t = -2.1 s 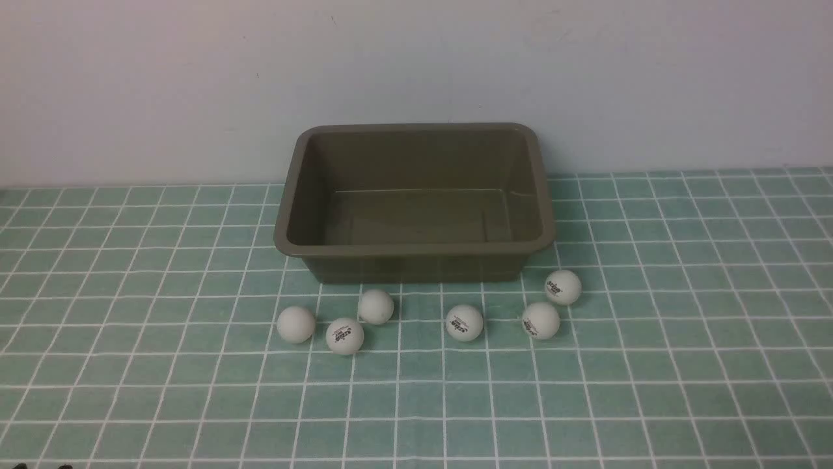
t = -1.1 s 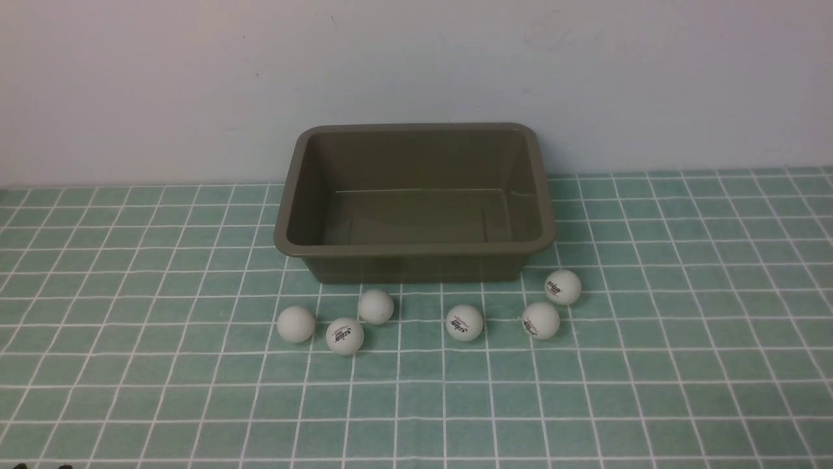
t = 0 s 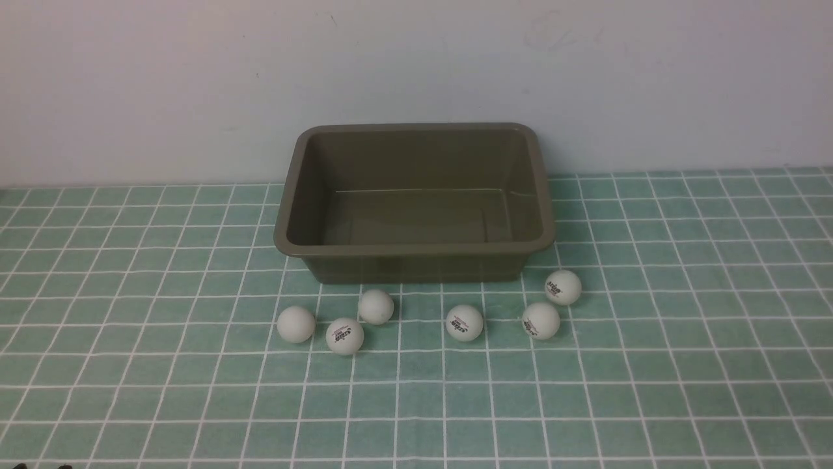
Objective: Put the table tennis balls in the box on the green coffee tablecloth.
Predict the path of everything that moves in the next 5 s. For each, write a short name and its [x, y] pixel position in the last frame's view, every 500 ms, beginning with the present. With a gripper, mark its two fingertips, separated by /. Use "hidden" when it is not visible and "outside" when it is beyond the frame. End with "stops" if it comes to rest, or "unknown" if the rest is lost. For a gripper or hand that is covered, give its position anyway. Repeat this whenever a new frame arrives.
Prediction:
robot's left gripper: outside outside outside [47, 440]/[73, 435] [95, 435]/[123, 440] [79, 383]/[131, 409] [77, 339]/[141, 371] [80, 339]/[143, 371] [81, 341]/[144, 371] [87, 349]/[149, 379] [88, 349]/[150, 380]
robot's right gripper: outside outside outside outside outside outside [767, 315]/[803, 299] [665, 234]/[691, 225] [561, 250]/[587, 237] [566, 276]/[591, 263] [543, 291]/[568, 278]

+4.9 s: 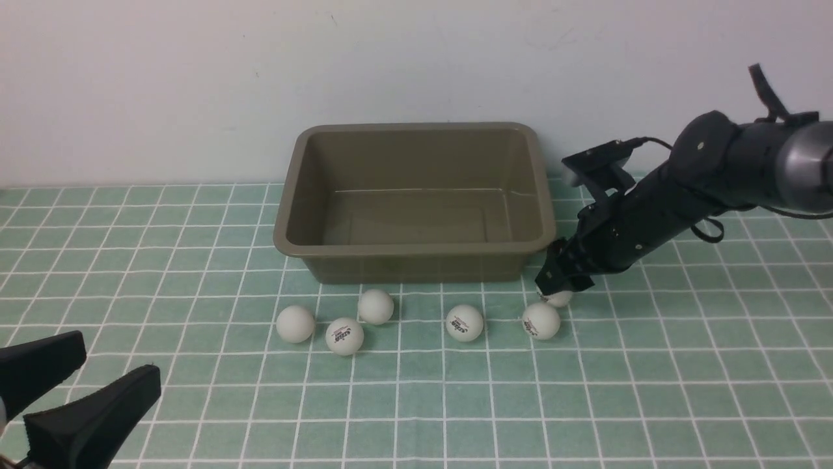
white table tennis ball: [557, 289] [562, 285] [585, 197] [527, 202] [448, 229] [370, 257] hidden hidden hidden hidden hidden
white table tennis ball: [540, 320] [540, 320] [540, 320] [540, 320] [540, 320] [540, 320] [540, 320] [540, 320] [541, 321] [550, 291] [572, 215]
robot's left gripper: [88, 349]/[150, 380] [88, 349]/[150, 380] [95, 359]/[156, 390] [104, 371]/[163, 404] [108, 377]/[166, 412] [102, 368]/[161, 401] [101, 367]/[161, 401] [101, 367]/[161, 401] [101, 367]/[161, 401] [103, 369]/[162, 403] [109, 378]/[167, 413]
robot's right gripper: [544, 286]/[568, 273] [543, 293]/[565, 283] [596, 209]/[622, 201] [491, 202]/[512, 191] [522, 149]/[555, 127] [636, 43]/[652, 38] [590, 285]/[600, 280] [534, 301]/[567, 283] [526, 316]/[558, 301] [553, 301]/[577, 288] [564, 192]/[589, 183]

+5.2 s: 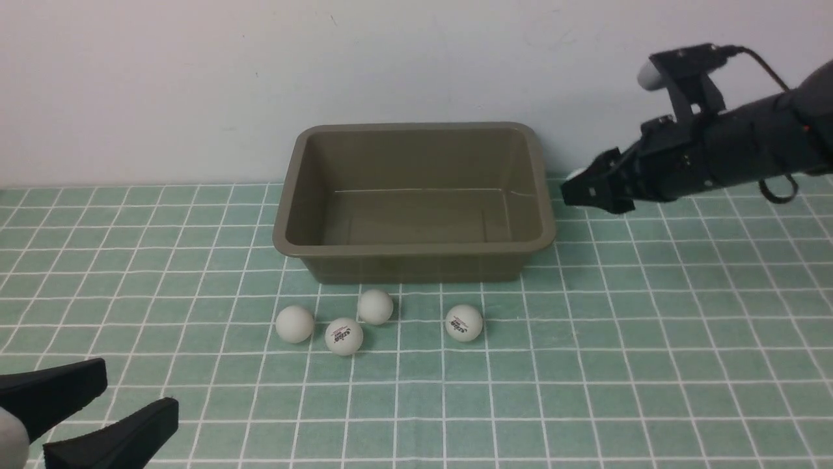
white table tennis ball: [581, 185] [509, 202] hidden hidden hidden hidden hidden hidden hidden hidden hidden
white table tennis ball: [295, 324] [295, 324] [295, 324] [295, 324] [295, 324] [296, 325] [298, 326] hidden [331, 179] [399, 201] [471, 189]
white table tennis ball: [344, 336] [344, 336] [344, 336] [344, 336] [344, 336] [344, 336] [357, 337] [378, 337] [382, 335] stops
robot's left gripper: [110, 379]/[168, 414] [119, 395]/[175, 430] [128, 356]/[181, 373] [180, 296]/[221, 316] [222, 282]/[256, 296] [260, 298]/[291, 305] [292, 320]/[314, 328] [261, 216]/[288, 228] [324, 178]/[346, 187] [291, 131]/[322, 142] [231, 154]/[232, 154]
robot's right gripper: [498, 173]/[520, 163] [491, 194]/[523, 179] [527, 64]/[567, 37] [541, 41]/[582, 9] [537, 65]/[576, 37] [537, 71]/[575, 44] stops

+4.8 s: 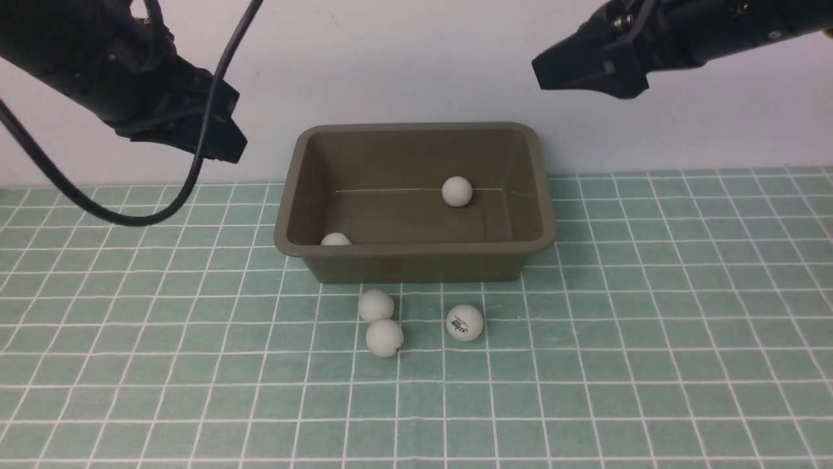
white table tennis ball: [336, 249] [331, 246] hidden hidden hidden [342, 228] hidden [342, 228] stops
white table tennis ball: [457, 191] [492, 186] stops
white table tennis ball: [384, 337] [387, 340] [387, 340] [385, 343] hidden hidden [375, 214] [359, 189] [350, 153] [351, 122] [355, 132]
white table tennis ball: [375, 307] [375, 307] [375, 307] hidden hidden [371, 300] [367, 296] [358, 298] [350, 302] stops
robot's left gripper: [224, 148]/[241, 151] [262, 266]/[262, 266] [366, 333]/[366, 333] [386, 324]/[395, 328] [373, 317]/[414, 328] [368, 332]/[407, 342] [381, 314]/[411, 323] [341, 169]/[372, 181] [371, 166]/[401, 180] [338, 105]/[371, 120] [343, 115]/[374, 130]
robot's right gripper: [543, 69]/[579, 43] [542, 74]/[579, 48] [542, 77]/[578, 51] [541, 86]/[576, 61] [541, 83]/[577, 58] [542, 83]/[578, 58] [553, 92]/[588, 63] [553, 96]/[588, 68] [554, 111]/[587, 82] [554, 106]/[588, 77] [553, 100]/[588, 71]

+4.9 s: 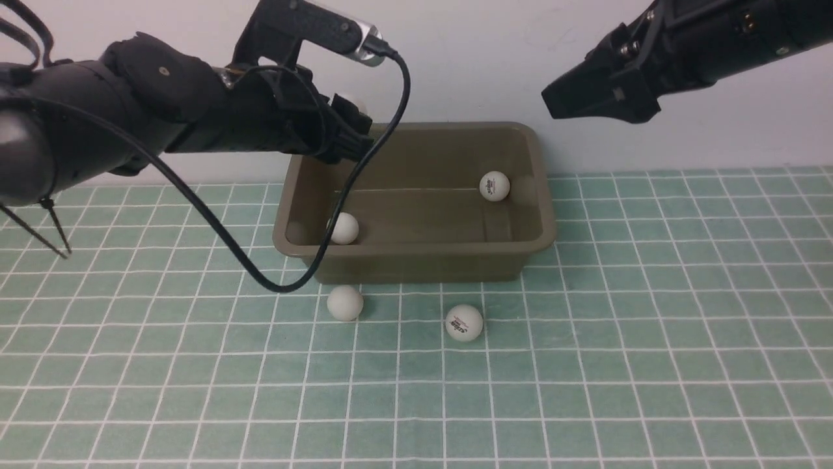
white table tennis ball: [350, 115] [375, 199] [392, 233] [401, 237] [406, 244] [404, 241] stops
robot's left gripper: [337, 110]/[369, 125] [374, 161]/[404, 174] [369, 187]/[398, 202] [288, 220]/[327, 231] [239, 366]/[278, 375] [239, 364]/[270, 367] [268, 328]/[297, 330] [304, 314]/[348, 325] [314, 309]/[357, 318] [329, 294]/[371, 303] [346, 310]/[375, 316]
robot's right gripper: [553, 100]/[587, 72] [549, 96]/[584, 68] [549, 95]/[584, 68] [549, 93]/[584, 65] [549, 92]/[585, 64] [549, 89]/[585, 62] [550, 74]/[588, 47] [551, 70]/[589, 43] [551, 68]/[589, 41] stops

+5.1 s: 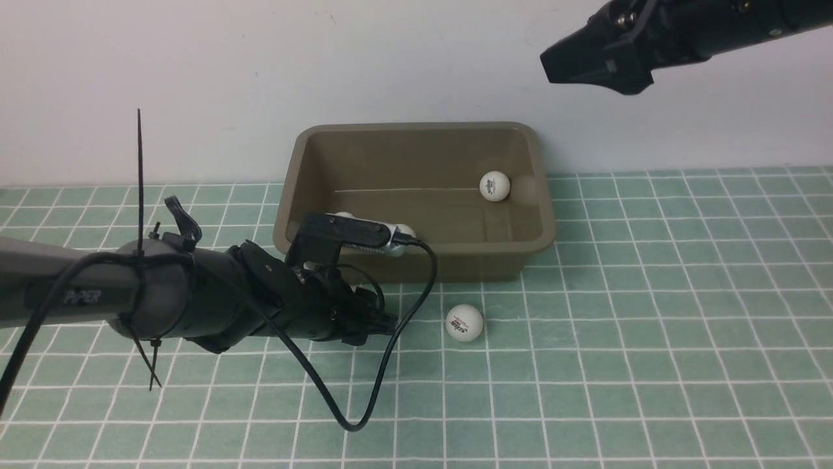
white table tennis ball: [400, 240] [400, 240] [400, 240] [462, 224] [494, 213] [491, 213] [491, 219] stops
white table tennis ball: hidden [342, 194] hidden [349, 255] hidden [429, 256] [458, 255] [459, 255] [445, 255] stops
white table tennis ball: [463, 323] [463, 323] [463, 323] [463, 323] [463, 323] [463, 323] [463, 323] [462, 323] [461, 323] hidden [475, 276]
robot's left gripper: [349, 310]/[377, 316] [383, 284]/[412, 293] [335, 178]/[365, 192] [367, 145]/[409, 161] [313, 265]/[340, 280] [164, 228]/[196, 244] [168, 218]/[202, 232] stops
robot's right gripper: [552, 64]/[590, 35] [552, 64]/[590, 34] [553, 55]/[592, 25] [552, 55]/[591, 26] [548, 68]/[585, 38] [476, 257]/[512, 231] [473, 306]/[513, 301] [447, 313]/[483, 307] [447, 324]/[480, 318] [450, 330]/[473, 316] [469, 246]/[494, 225]

